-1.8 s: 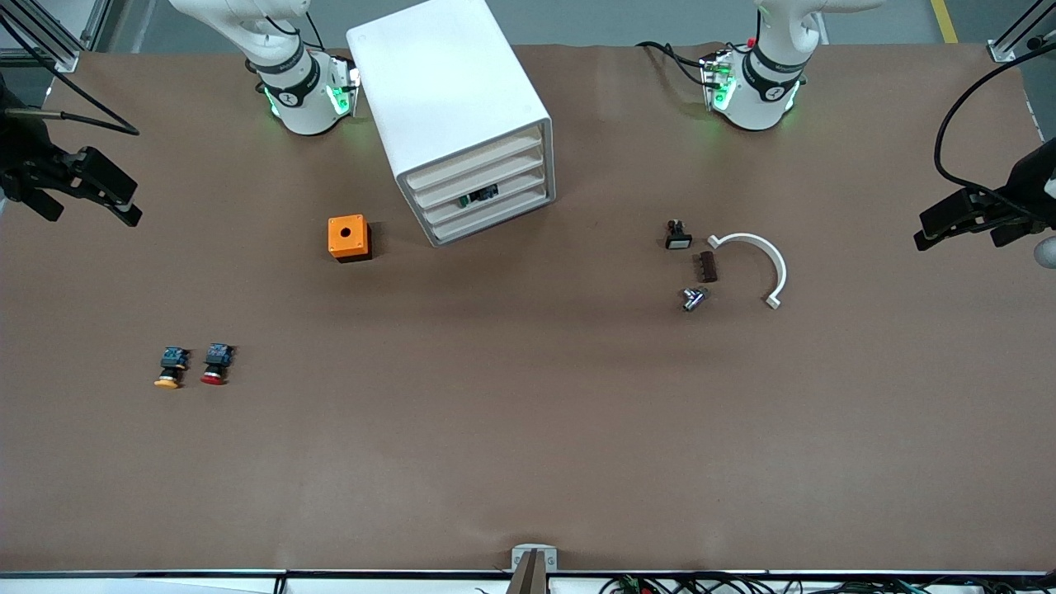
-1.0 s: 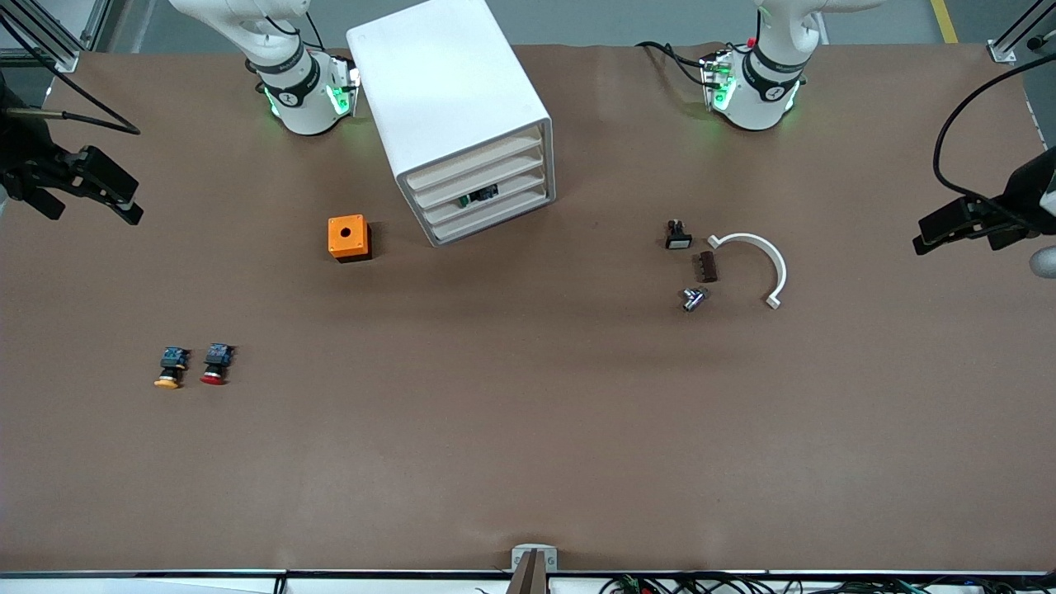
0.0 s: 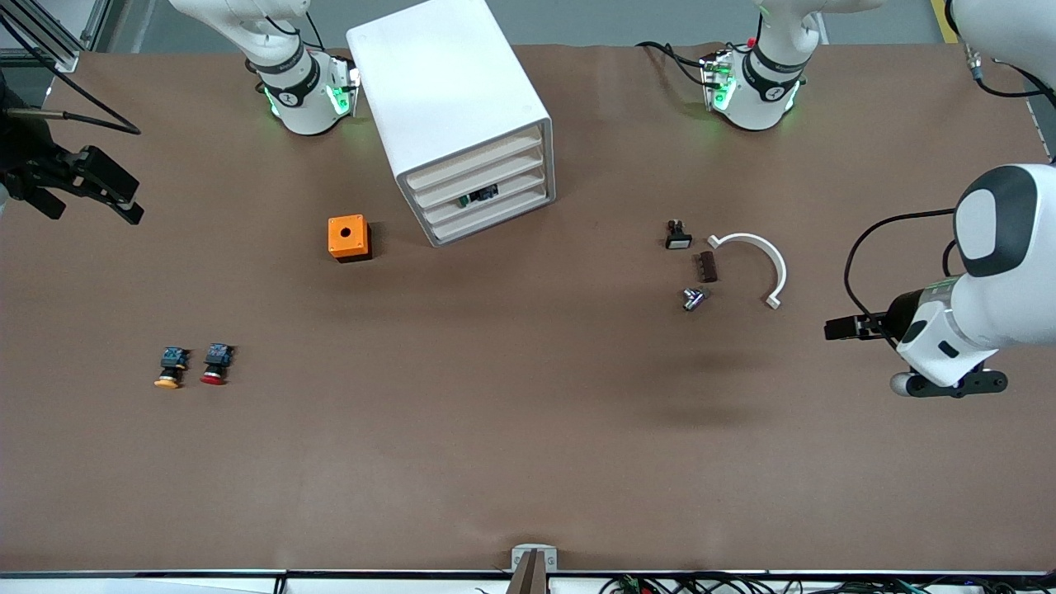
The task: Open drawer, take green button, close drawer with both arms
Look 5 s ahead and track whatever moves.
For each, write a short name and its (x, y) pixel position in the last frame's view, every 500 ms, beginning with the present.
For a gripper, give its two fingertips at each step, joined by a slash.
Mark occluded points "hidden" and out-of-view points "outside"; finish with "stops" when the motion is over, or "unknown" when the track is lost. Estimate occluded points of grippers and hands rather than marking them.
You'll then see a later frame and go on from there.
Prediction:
robot's left gripper: (829, 334)/(884, 330) (770, 338)/(815, 319) (696, 334)/(728, 297) (642, 332)/(658, 284) (595, 301)/(601, 259) (554, 265)/(559, 230) (536, 235)/(536, 211) (524, 207)/(524, 188) (523, 189)/(522, 171) (518, 175)/(518, 164) (517, 170)/(517, 167)

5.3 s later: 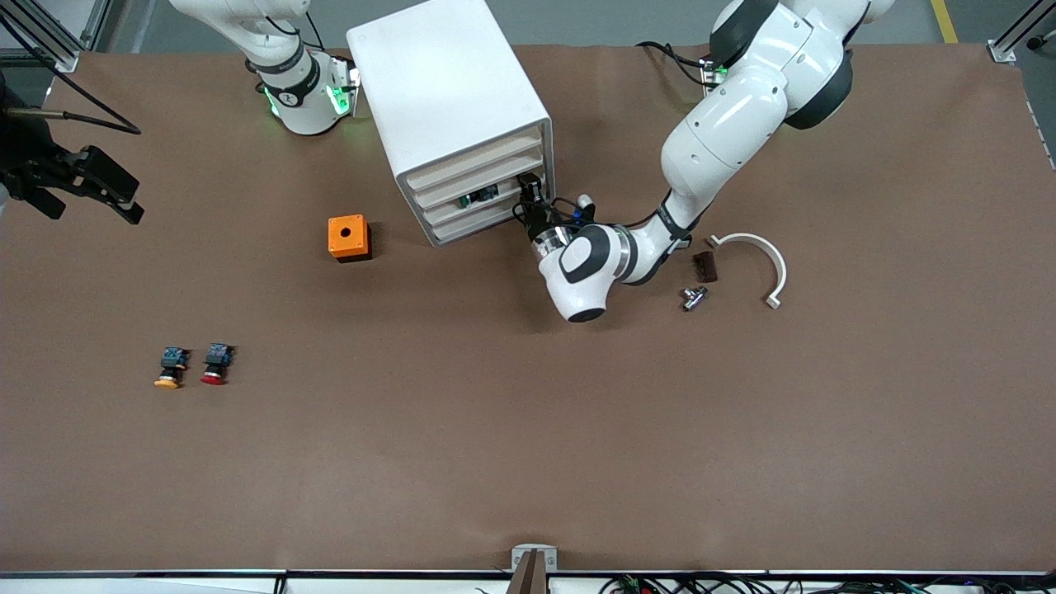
green button: (480, 195) (490, 218) (502, 241) stops
white drawer: (472, 170) (480, 186) (492, 209) stops
robot's left gripper: (517, 172)/(517, 168) (528, 202)/(528, 198) (543, 228)/(543, 224) (543, 238)/(544, 220) (557, 282)/(566, 248) (600, 324)/(617, 284) (627, 347)/(648, 306) (624, 360)/(650, 322) (618, 363)/(649, 328) (607, 375)/(643, 345) (593, 376)/(632, 350)
robot's right gripper: (64, 213)/(136, 218) (87, 223)/(157, 226) (131, 237)/(197, 240) (221, 226)/(274, 249) (318, 219)/(357, 256) (401, 214)/(431, 252) (447, 203)/(475, 237) (474, 217)/(500, 249) (486, 224)/(511, 256) (494, 221)/(519, 252) (497, 233)/(514, 254)

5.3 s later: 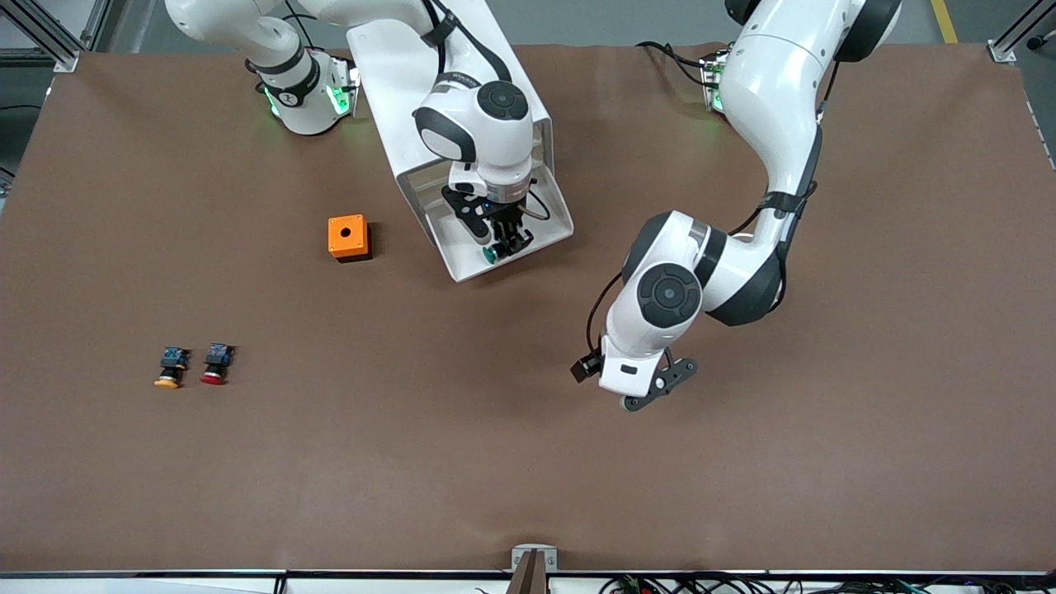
green button: (503, 244) (480, 267) (412, 300) (318, 334) (254, 359) (248, 365) (256, 362) stops
white drawer: (493, 213) (493, 213) (493, 213) (493, 213) (493, 213) (491, 208) (483, 191) (475, 175) stops
robot's left gripper: (586, 372)/(627, 347) (585, 370)/(625, 344) (582, 365)/(623, 341) (546, 338)/(588, 319) (514, 303)/(556, 290) (494, 272)/(535, 261) (479, 253)/(519, 239) (464, 235)/(502, 219) (458, 224)/(495, 205) (463, 233)/(499, 213) (510, 287)/(551, 267)
robot's right gripper: (499, 238)/(511, 252) (474, 258)/(488, 271) (405, 288)/(423, 299) (300, 331)/(321, 336) (236, 356)/(257, 359) (235, 365)/(255, 365) (247, 358)/(265, 358) (221, 360)/(259, 361) (187, 361)/(233, 361) (142, 337)/(193, 337) (100, 295)/(159, 296)

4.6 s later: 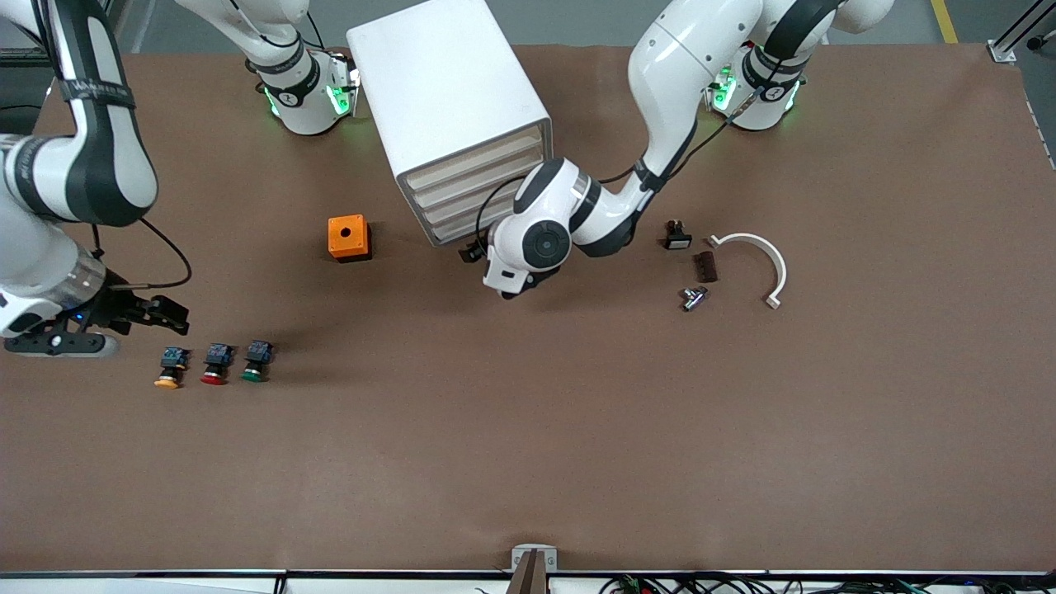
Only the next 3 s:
robot's left gripper: (470, 246)/(506, 226) (530, 290)/(572, 269) (659, 293)/(709, 275) (784, 291)/(839, 279) (872, 295)/(929, 287) (911, 303)/(974, 296) (934, 279)/(1001, 273)
robot's right gripper: (130, 329)/(183, 330) (97, 286)/(157, 287) (71, 261)/(138, 261) (34, 252)/(108, 253) (21, 249)/(97, 249) (24, 232)/(100, 233) (30, 226)/(106, 227)

